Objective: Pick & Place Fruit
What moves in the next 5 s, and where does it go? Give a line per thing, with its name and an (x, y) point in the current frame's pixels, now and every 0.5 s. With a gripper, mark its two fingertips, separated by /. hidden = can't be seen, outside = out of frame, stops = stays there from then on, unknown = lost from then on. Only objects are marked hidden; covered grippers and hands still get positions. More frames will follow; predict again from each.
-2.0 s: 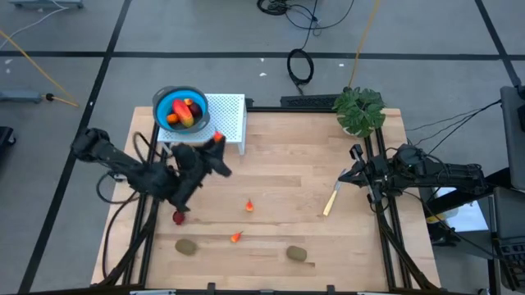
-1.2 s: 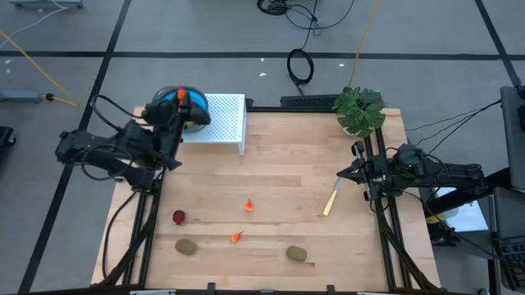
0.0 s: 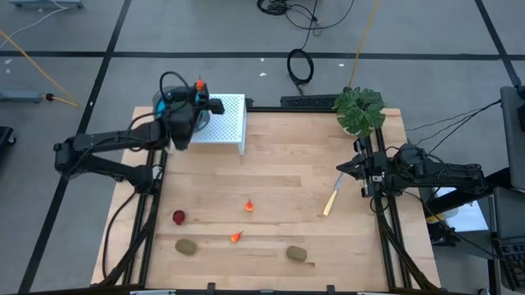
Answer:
small orange-red pepper: (200, 84) (199, 85) (193, 95) (185, 112) hidden hidden (197, 119) stops
robot's left gripper: (199, 83)/(206, 83) (199, 86)/(205, 86) (201, 99)/(205, 99) (188, 103)/(194, 103) (192, 108)/(197, 109) (193, 109)/(198, 109) (189, 107)/(200, 109) (192, 110)/(202, 111) (216, 134)/(225, 136) (233, 165)/(242, 168) (238, 190)/(249, 192)

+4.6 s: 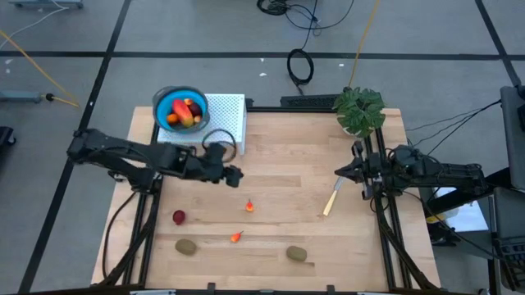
small orange-red pepper: (249, 206) hidden hidden hidden hidden hidden hidden hidden (270, 175) (263, 187) (254, 203)
robot's left gripper: (235, 171)/(244, 174) (239, 192)/(250, 194) (243, 201)/(254, 201) (244, 202)/(255, 202) (246, 204)/(256, 203) (246, 207)/(257, 207) (246, 208)/(255, 207) (257, 204)/(261, 204) (268, 177)/(272, 180) (281, 179)/(280, 187) (257, 204)/(249, 214)

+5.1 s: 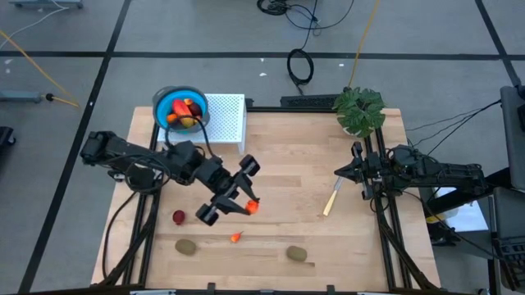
small orange-red pepper: (252, 206) (273, 160) (263, 132) (246, 109) (204, 109) (183, 112) hidden hidden hidden (189, 103) (189, 103)
robot's left gripper: (256, 204)/(248, 213) (278, 158)/(275, 165) (275, 133)/(278, 135) (246, 109)/(251, 110) (208, 97)/(214, 98) (186, 106)/(192, 105) (187, 105)/(193, 105) (187, 104)/(193, 104) (185, 104)/(195, 104) (185, 100)/(198, 101) (203, 118)/(213, 119)

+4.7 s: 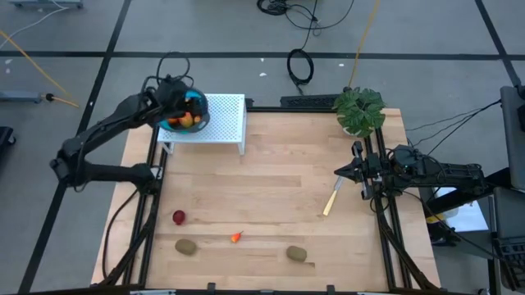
small orange-red pepper: (235, 238) (235, 238) (235, 238) (235, 238) hidden hidden (235, 238) (235, 237) (235, 236) (236, 235) (246, 225)
robot's left gripper: (190, 103)/(201, 103) (210, 130)/(220, 132) (216, 164)/(226, 166) (231, 203)/(240, 208) (242, 233)/(250, 241) (234, 231)/(243, 240) (233, 233)/(241, 242) (232, 233)/(239, 243) (232, 232)/(240, 242) (235, 234)/(239, 239) (251, 223)/(254, 228)

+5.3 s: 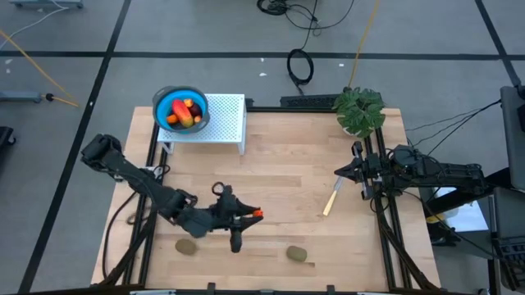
small orange-red pepper: (258, 214) (258, 224) (254, 199) (250, 174) (245, 149) (235, 123) (225, 97) (230, 87) (222, 83) hidden hidden
robot's left gripper: (262, 212)/(263, 218) (263, 220)/(261, 230) (250, 239)/(246, 250) (260, 189)/(261, 197) (244, 145)/(249, 147) (233, 118)/(240, 120) (222, 92)/(229, 93) (231, 84)/(237, 86) (213, 79)/(220, 81) (194, 92)/(200, 93) (194, 107)/(199, 108)

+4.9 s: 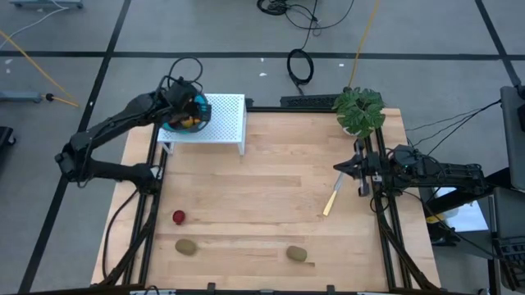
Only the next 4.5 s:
robot's left gripper: (195, 107)/(200, 108) (194, 110)/(199, 110) (192, 110)/(199, 111) (191, 107)/(202, 109) (197, 113)/(207, 112) (211, 146)/(220, 146) (213, 182)/(223, 184) (199, 204)/(211, 207) (180, 206)/(194, 210) (169, 210)/(184, 211)

